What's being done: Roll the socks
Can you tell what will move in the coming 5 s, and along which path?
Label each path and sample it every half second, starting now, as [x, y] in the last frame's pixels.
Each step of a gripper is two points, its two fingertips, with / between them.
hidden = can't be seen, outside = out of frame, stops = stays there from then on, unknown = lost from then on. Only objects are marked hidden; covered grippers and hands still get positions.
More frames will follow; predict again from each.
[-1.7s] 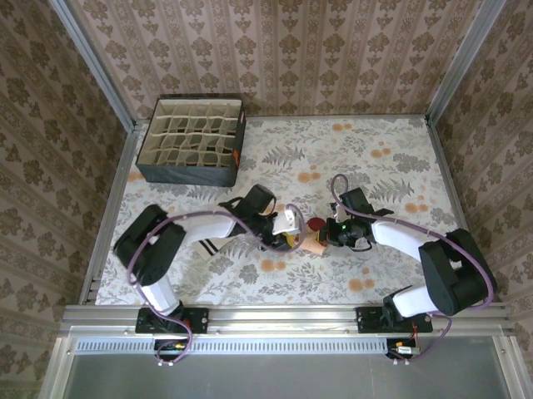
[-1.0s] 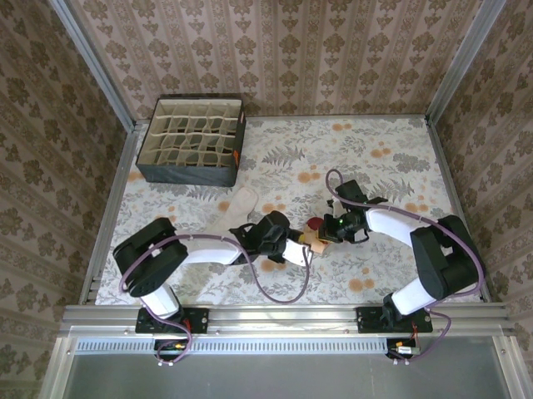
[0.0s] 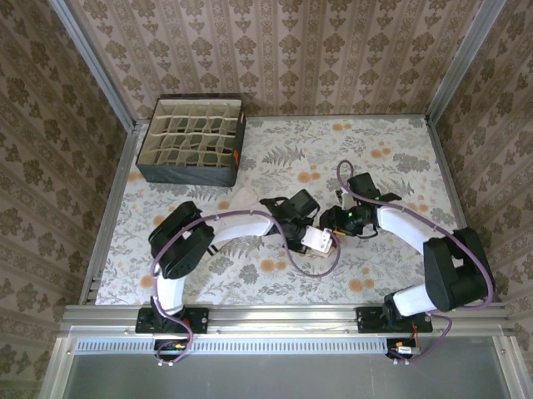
robot's left gripper: [311, 245]/[311, 245] [313, 248]/[313, 248] [314, 249]/[314, 249] [315, 249]/[315, 249] [308, 242]/[309, 249] [312, 240]/[311, 256] [312, 245]/[311, 252] [320, 244]/[320, 245] [315, 241]/[316, 241] [322, 247]/[322, 248] [324, 248]/[324, 249]
robot's right gripper: [321, 227]/[333, 230] [329, 237]/[341, 241] [330, 241]/[342, 248] [325, 243]/[334, 247] [326, 242]/[327, 242] [325, 240]/[325, 241] [324, 240]/[324, 240] [328, 224]/[343, 230] [336, 236]/[349, 247] [335, 241]/[348, 255] [338, 236]/[347, 251]

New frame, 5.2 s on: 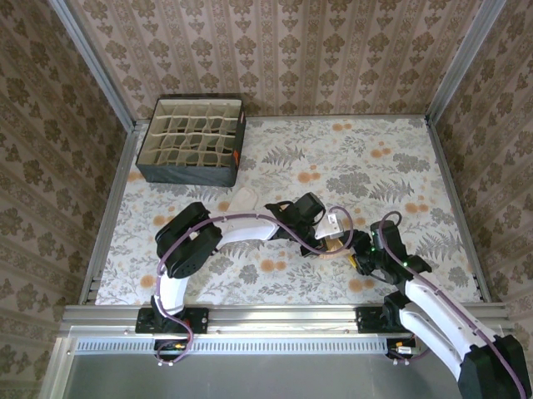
peach sock with red toe: [332, 244] [332, 245] [332, 245] [333, 245] [328, 242] [318, 227] [310, 207] [306, 204] [305, 201] [302, 197] [259, 165]
robot's left gripper: [325, 249]/[325, 249] [325, 249]/[326, 250] [326, 250]/[327, 250] [327, 251]/[328, 251] [324, 248]/[324, 252] [299, 218]/[307, 243] [292, 192]/[301, 217] [303, 196]/[308, 213] [308, 196]/[313, 207] [306, 199]/[308, 203] [255, 167]/[259, 170]
robot's right gripper: [340, 240]/[349, 256] [337, 240]/[346, 257] [338, 234]/[347, 252] [336, 236]/[345, 255] [332, 238]/[333, 240] [321, 209]/[324, 210] [311, 195]/[313, 194] [304, 194]/[306, 192] [303, 187]/[306, 185] [301, 188]/[310, 184] [287, 158]/[304, 156]

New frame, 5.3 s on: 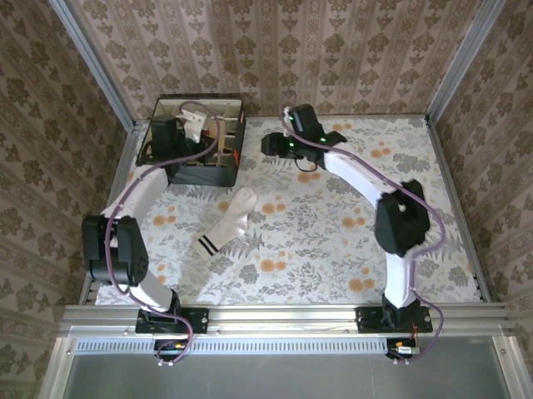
peach sock with red toe: [218, 136] [217, 130] [229, 131] [232, 134] [233, 136] [233, 138] stops
robot's left gripper: [213, 139]/[218, 141] [215, 135]/[219, 137] [227, 134]/[231, 136] [227, 138]/[232, 140] [226, 142]/[233, 144] [218, 137]/[236, 142] [212, 123]/[229, 128] [217, 124]/[222, 125] [205, 151]/[210, 152] [220, 211]/[223, 212] [252, 224]/[255, 225]
robot's right gripper: [264, 147]/[277, 148] [230, 154]/[243, 156] [231, 159]/[240, 161] [234, 158]/[242, 159] [239, 156]/[245, 157] [240, 156]/[246, 157] [240, 156]/[246, 157] [239, 156]/[249, 159] [246, 148]/[257, 151] [271, 202]/[283, 203] [299, 223]/[310, 222]

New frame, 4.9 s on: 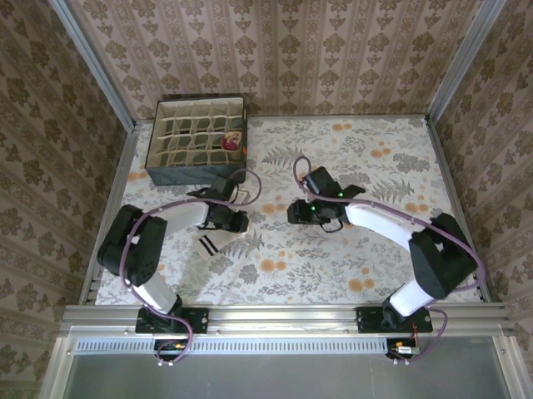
white sock with black stripes: [230, 224] [268, 217] [268, 217] [268, 218] [273, 217] [290, 220] [296, 227] stops
robot's left gripper: [242, 226]/[245, 227] [289, 214]/[292, 214] [231, 184]/[236, 184] [200, 209]/[205, 208] [201, 211]/[207, 210] [218, 211]/[223, 212] [263, 236]/[266, 249] [277, 243]/[277, 256] [280, 240]/[279, 257] [279, 245]/[278, 257] [285, 249]/[285, 249]
robot's right gripper: [291, 217]/[303, 217] [306, 240]/[316, 236] [260, 247]/[270, 238] [239, 253]/[248, 241] [241, 251]/[248, 240] [281, 252]/[281, 252] [291, 252]/[291, 252] [289, 253]/[289, 253] [288, 256]/[288, 256] [287, 255]/[287, 255] [287, 253]/[294, 250]

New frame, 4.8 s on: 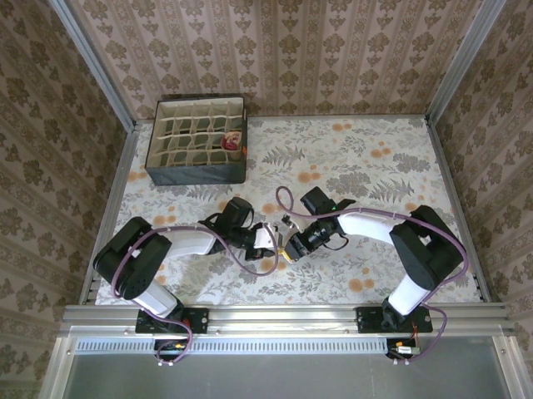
white sock with black stripes: [297, 229] [298, 230] [300, 229] [301, 227] [302, 224] [303, 221] [303, 220] stops
robot's left gripper: [281, 250]/[281, 250] [288, 253]/[288, 253] [291, 250]/[291, 250] [288, 245]/[289, 248] [285, 248]/[285, 254] [292, 235]/[292, 249] [290, 221]/[294, 233] [291, 228]/[295, 240] [293, 237]/[295, 241] [298, 235]/[299, 238] [298, 236]/[300, 238]
robot's right gripper: [286, 256]/[290, 254] [292, 256]/[301, 253] [301, 254]/[304, 253] [306, 248]/[307, 248] [306, 248]/[306, 248] [305, 249]/[306, 249] [305, 249]/[306, 249] [305, 249]/[306, 249] [305, 249]/[306, 249] [315, 244]/[325, 244] [311, 244]/[321, 245]

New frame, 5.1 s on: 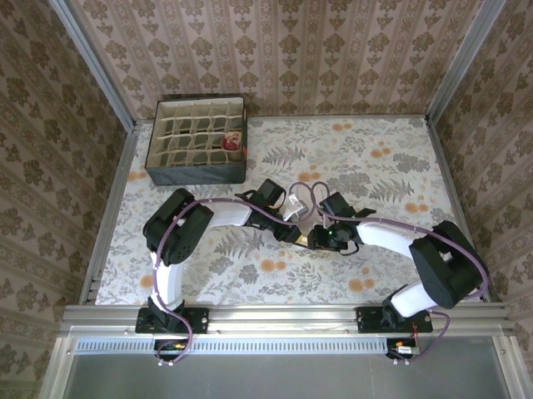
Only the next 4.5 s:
robot's left gripper: [299, 236]/[300, 238] [289, 238]/[291, 244] [290, 239]/[289, 247] [295, 237]/[293, 244] [294, 238]/[291, 248] [296, 242]/[296, 242] [297, 255]/[297, 255] [296, 251]/[296, 251] [297, 243]/[297, 243] [297, 241]/[297, 241]
robot's right gripper: [310, 244]/[319, 245] [310, 242]/[311, 242] [309, 243]/[310, 243] [310, 243]/[310, 243] [309, 243]/[310, 244] [310, 246]/[316, 247] [313, 244]/[313, 244] [303, 247]/[309, 247] stops

